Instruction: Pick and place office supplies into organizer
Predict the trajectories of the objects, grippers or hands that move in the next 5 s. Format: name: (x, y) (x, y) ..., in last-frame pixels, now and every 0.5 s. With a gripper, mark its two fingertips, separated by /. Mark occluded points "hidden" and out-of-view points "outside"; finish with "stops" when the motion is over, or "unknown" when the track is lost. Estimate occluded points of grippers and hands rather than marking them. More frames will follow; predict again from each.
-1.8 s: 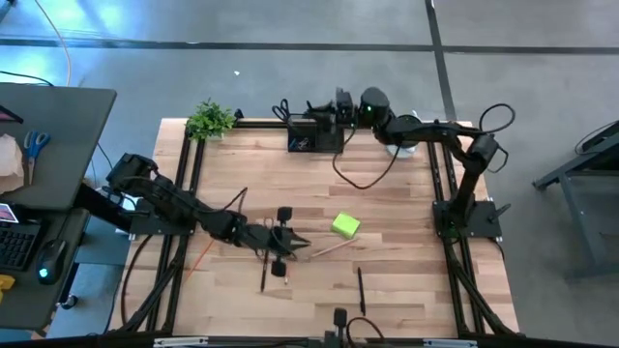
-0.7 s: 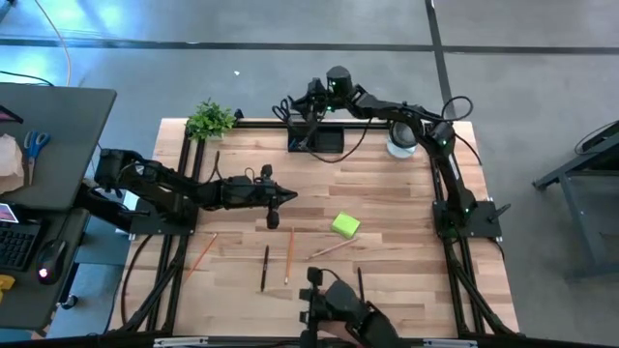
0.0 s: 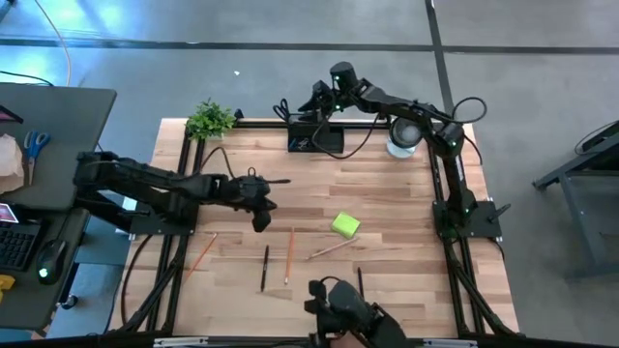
robot's left gripper: (276, 207)/(276, 207) (238, 221)/(238, 221) (232, 236)/(233, 239) (212, 245)/(213, 246) (204, 238)/(209, 245) (212, 241)/(215, 244) (223, 239)/(224, 241) (232, 242)/(232, 242) (229, 239)/(230, 242) (230, 242)/(231, 244) (225, 236)/(226, 239)
robot's right gripper: (298, 120)/(298, 112) (302, 154)/(301, 147) (332, 176)/(331, 170) (353, 197)/(352, 190) (352, 202)/(352, 195) (352, 202)/(352, 195) (352, 203)/(352, 196) (353, 210)/(353, 203) stops

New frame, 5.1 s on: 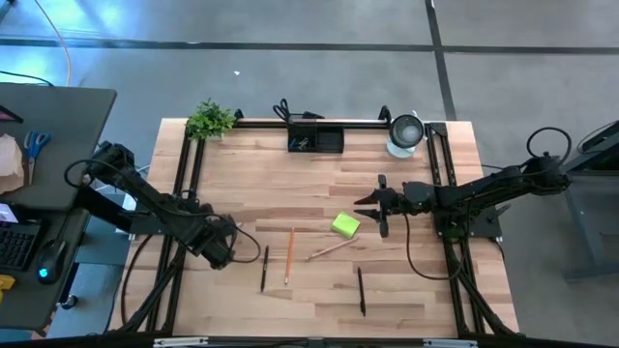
orange pencil: hidden (218, 238) (221, 237) hidden hidden (306, 243) (314, 252) (314, 252) (314, 252) (314, 252) (314, 246)
robot's left gripper: (221, 234)/(222, 237) (213, 240)/(214, 242) (220, 237)/(221, 240) (244, 234)/(244, 235) (288, 216)/(288, 216) (294, 213)/(294, 213) (296, 213)/(296, 213) (280, 219)/(280, 219) (267, 223)/(267, 223) (265, 228)/(265, 228) (268, 217)/(268, 217)
robot's right gripper: (353, 210)/(353, 204) (353, 211)/(353, 204) (353, 210)/(353, 204) (353, 209)/(353, 203) (353, 210)/(353, 203) (350, 209)/(351, 204) (333, 243)/(331, 237) (308, 257)/(306, 251) (302, 261)/(299, 255) (300, 253)/(299, 251) (307, 244)/(307, 244)

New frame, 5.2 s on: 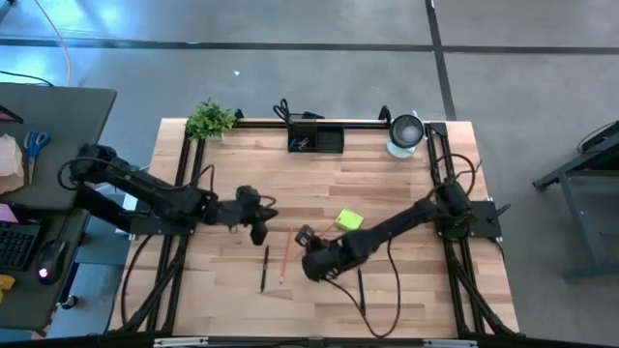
orange pencil: (314, 243) (314, 246) (315, 248) (315, 250) (317, 251) (320, 251) (322, 252) (321, 253) (318, 255) (315, 256) (313, 259)
robot's left gripper: (279, 213)/(279, 213) (299, 213)/(299, 215) (319, 221)/(320, 227) (325, 235)/(326, 242) (327, 240)/(327, 240) (328, 241)/(328, 241) (332, 235)/(332, 236) (335, 222)/(333, 229) (329, 226)/(328, 233) (328, 231)/(329, 241) (333, 236)/(332, 244)
robot's right gripper: (307, 247)/(307, 247) (307, 257)/(307, 257) (307, 258)/(307, 258) (308, 259)/(308, 258) (309, 260)/(308, 260) (312, 262)/(311, 261) (314, 260)/(313, 260) (311, 263)/(311, 263) (312, 267)/(311, 267) stops

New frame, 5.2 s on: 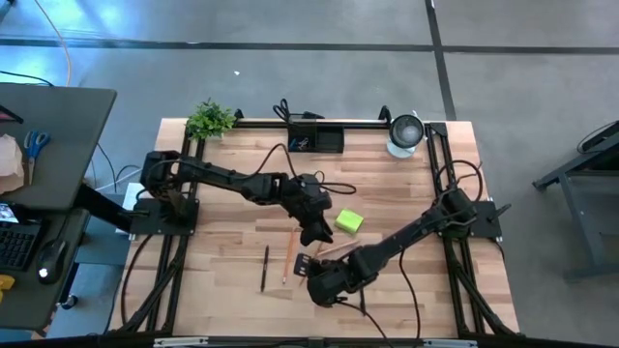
orange pencil: (312, 260) (309, 263) (309, 260) (307, 259) (306, 260) (303, 262) (301, 263) (304, 255) (307, 246) (310, 237) (310, 238)
robot's left gripper: (332, 236)/(332, 244) (331, 237)/(331, 245) (330, 239)/(329, 246) (329, 240)/(328, 248) (331, 243)/(330, 251) (329, 247)/(328, 255) (328, 249)/(328, 255) (328, 250)/(328, 252) (324, 242)/(324, 242) (326, 206)/(327, 208) (319, 213)/(326, 221)
robot's right gripper: (307, 271)/(307, 271) (304, 274)/(304, 273) (304, 273)/(303, 273) (304, 272)/(303, 272) (301, 274)/(300, 274) (299, 272)/(299, 272) (300, 272)/(299, 272) (301, 269)/(300, 269) (300, 256)/(300, 256) (302, 251)/(302, 251) (305, 249)/(305, 249)

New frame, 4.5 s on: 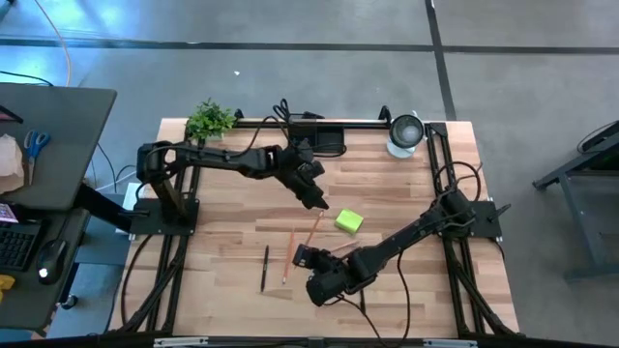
orange pencil: (310, 237) (310, 238) (309, 237) (314, 197) (311, 153) (307, 138) (303, 131) (300, 129) (297, 127) stops
robot's left gripper: (326, 206)/(327, 208) (319, 213)/(326, 221) (323, 221)/(323, 222) (328, 197)/(328, 197) (324, 126)/(324, 126) (317, 134)/(317, 135) (312, 104)/(312, 104) (306, 94)/(306, 95) (301, 101)/(303, 104) (308, 102)/(312, 109) (316, 185)/(315, 190)
robot's right gripper: (302, 251)/(302, 251) (305, 249)/(305, 249) (304, 249)/(304, 248) (306, 248)/(301, 245) (325, 212)/(324, 204) (351, 182)/(352, 177) (369, 174)/(370, 173) (365, 181)/(365, 179) (361, 184)/(362, 182) (356, 191)/(357, 189) (334, 234)/(334, 232)

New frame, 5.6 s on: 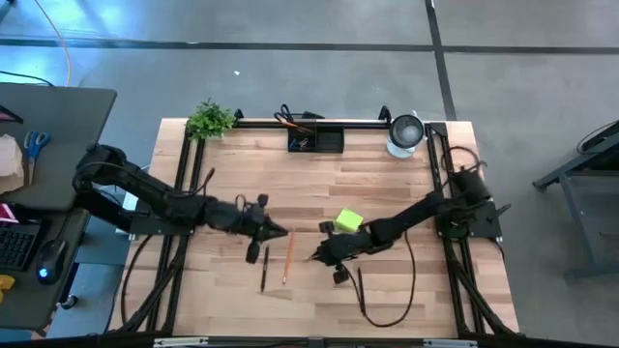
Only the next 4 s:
robot's right gripper: (312, 259)/(312, 258) (307, 262)/(307, 261) (311, 254)/(311, 254) (304, 255)/(304, 255) (307, 250)/(306, 246) (322, 249)/(321, 242) stops

